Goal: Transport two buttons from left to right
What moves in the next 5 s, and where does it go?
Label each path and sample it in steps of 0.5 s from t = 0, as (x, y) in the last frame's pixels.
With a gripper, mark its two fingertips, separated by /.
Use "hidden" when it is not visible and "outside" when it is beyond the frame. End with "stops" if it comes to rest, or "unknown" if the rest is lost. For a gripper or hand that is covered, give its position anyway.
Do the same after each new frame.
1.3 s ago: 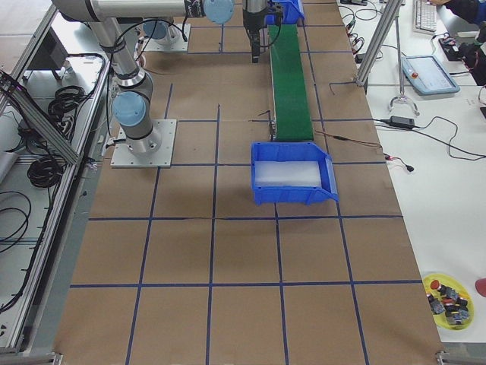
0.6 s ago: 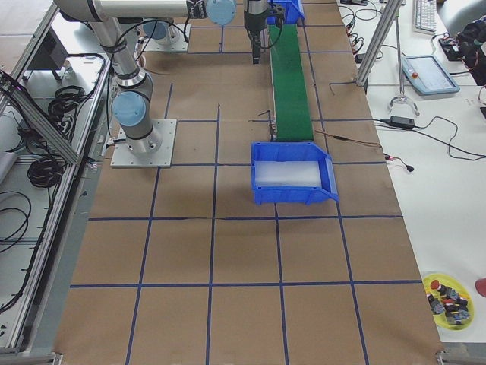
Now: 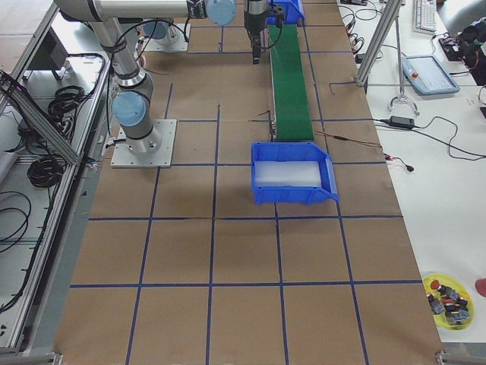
robot's left gripper: outside outside outside outside outside outside outside/(265, 7) (262, 5)/(264, 13) (263, 8)/(264, 12) (265, 5)/(265, 7) outside

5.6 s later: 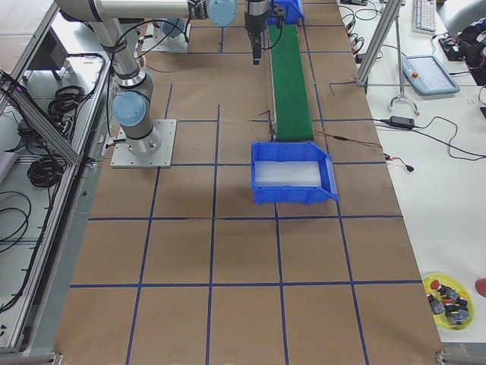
yellow-capped push button: hidden hidden hidden hidden hidden (288, 39) (288, 41) (288, 44) (288, 47) (289, 50) (289, 52)
robot's left gripper: outside outside (294, 6)/(295, 10) (292, 24)/(293, 28) (290, 35)/(291, 38) (290, 31)/(292, 38) (293, 12)/(296, 22) outside/(302, 2) outside outside outside

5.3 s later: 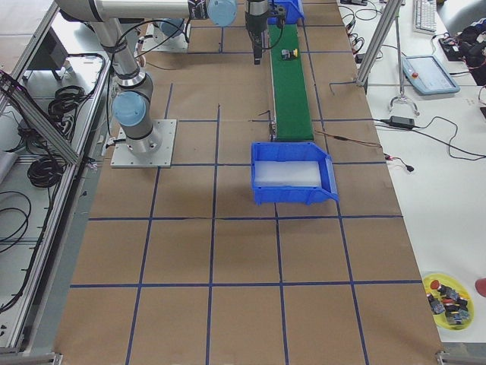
yellow-capped push button: (289, 54) (290, 57) (290, 59) (290, 62) (291, 65) (291, 68) (292, 70) (292, 73) (292, 76) (293, 79) (293, 83)
robot's left gripper: outside outside outside/(281, 4) (278, 2)/(279, 10) (277, 4)/(278, 11) (277, 7)/(278, 10) outside/(278, 1) outside outside outside (293, 3)/(294, 7)
robot's right gripper: (255, 49)/(257, 64) (256, 49)/(257, 64) (256, 50)/(258, 65) (256, 50)/(258, 65) (256, 50)/(258, 65) (256, 50)/(258, 65) (256, 50)/(258, 65) (256, 50)/(258, 65) (257, 50)/(259, 65) (271, 58)/(273, 73) (282, 64)/(285, 79)

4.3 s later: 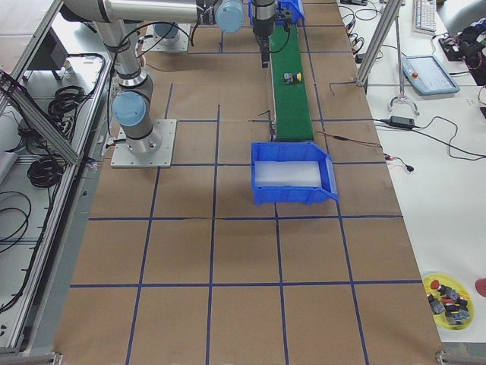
yellow-capped push button: (292, 78) (293, 81) (294, 84) (294, 88) (294, 92) (295, 95) (295, 99) (295, 102) (298, 105) (300, 107) (296, 124)
robot's left gripper: outside outside (293, 13)/(294, 17) (291, 28)/(292, 32) (290, 29)/(292, 35) (289, 14)/(292, 23) outside/(284, 4) outside outside outside outside
robot's right gripper: (264, 52)/(266, 67) (278, 62)/(280, 77) (285, 66)/(287, 81) (289, 70)/(291, 85) (290, 74)/(292, 89) (291, 80)/(293, 95) (298, 87)/(300, 101) (296, 94)/(298, 107) (299, 102)/(300, 108) (304, 102)/(305, 108) (303, 124)/(305, 132)

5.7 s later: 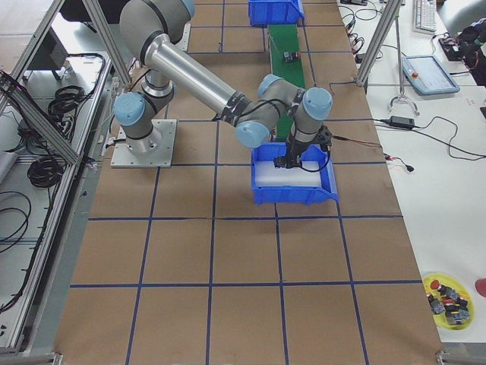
yellow-capped push button: (284, 162) (279, 167) (274, 172) (272, 173) stops
red-capped push button: (292, 56) (292, 59) (292, 62) (293, 65) (293, 69) (294, 72) (294, 75) (295, 78) (295, 82) (296, 86) (296, 90)
robot's right gripper: (288, 159)/(289, 167) (282, 165)/(283, 174) (277, 169)/(278, 177) (274, 172)/(275, 180) (275, 165)/(278, 183) (285, 146)/(286, 166) (303, 100)/(304, 118) (302, 60)/(304, 74) (298, 59)/(300, 74) (301, 69)/(302, 84) (298, 75)/(299, 89)

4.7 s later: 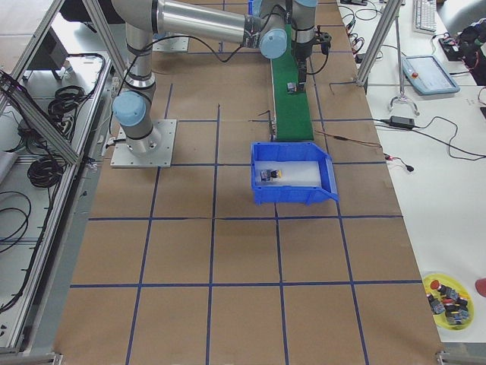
red-capped push button: (296, 87) (296, 91) (297, 94) (297, 98) (298, 102) (298, 106) (300, 107) (304, 106) (306, 121) (306, 145) (307, 168)
robot's right gripper: (300, 72)/(301, 87) (296, 76)/(297, 91) (294, 79)/(295, 93) (295, 85)/(296, 100) (300, 92)/(301, 107) (301, 98)/(302, 113) (295, 107)/(296, 116) (299, 110)/(299, 117) (311, 113)/(312, 122) (311, 151)/(312, 160) (305, 167)/(306, 176)

